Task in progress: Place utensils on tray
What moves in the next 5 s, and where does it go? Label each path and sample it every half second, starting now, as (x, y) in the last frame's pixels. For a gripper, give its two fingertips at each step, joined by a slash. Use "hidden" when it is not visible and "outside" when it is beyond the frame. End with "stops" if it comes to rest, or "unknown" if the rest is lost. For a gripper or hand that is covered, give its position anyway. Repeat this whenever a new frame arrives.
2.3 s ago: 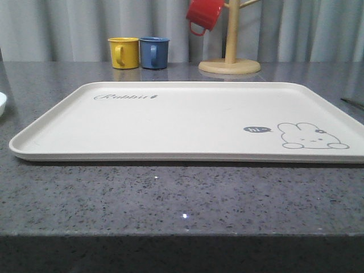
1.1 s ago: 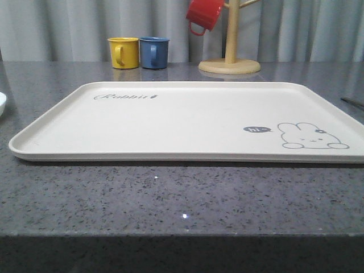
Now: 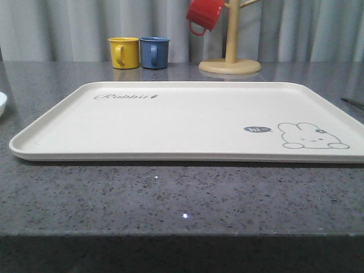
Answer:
white plate: (2, 104) (2, 104) (2, 104) (2, 104) (2, 104) hidden (8, 17) (67, 59) (125, 100) (136, 110) (136, 113)
left gripper: outside outside outside outside outside outside outside outside (171, 111)/(185, 118) (156, 90)/(184, 104) (111, 54)/(138, 62)

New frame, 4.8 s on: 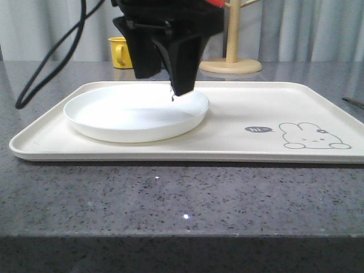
metal fork: (355, 104) (355, 104) (355, 104) (355, 104) (355, 104) (355, 104) (355, 104) (355, 104) (355, 101) (356, 96) (321, 95)

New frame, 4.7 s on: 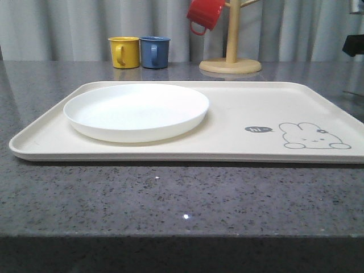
metal fork: (356, 94) (303, 95) (251, 95) (245, 115) stops
right gripper: outside outside (234, 89)/(242, 90) (235, 109)/(243, 110) (229, 109)/(243, 110) (260, 71)/(287, 71) outside outside outside outside outside

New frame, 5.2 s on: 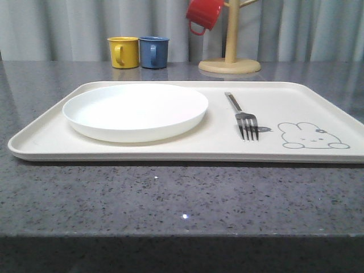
pair of metal chopsticks: hidden (305, 98) (281, 120) stops
metal spoon: hidden hidden hidden hidden hidden hidden hidden hidden hidden (357, 34) (333, 113)
right gripper: outside (296, 95)/(308, 99) (273, 118)/(286, 120) (277, 105)/(299, 108) (335, 52)/(363, 51) outside outside outside outside outside (306, 99)/(315, 101)

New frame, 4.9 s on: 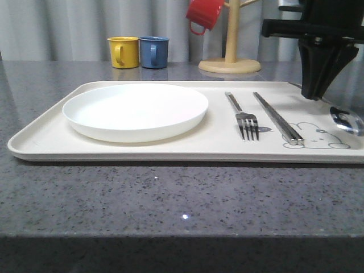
metal spoon: (334, 111) (329, 125) stops
right gripper: (307, 97)/(316, 99) (303, 111)/(311, 113) outside outside outside outside outside outside outside outside outside

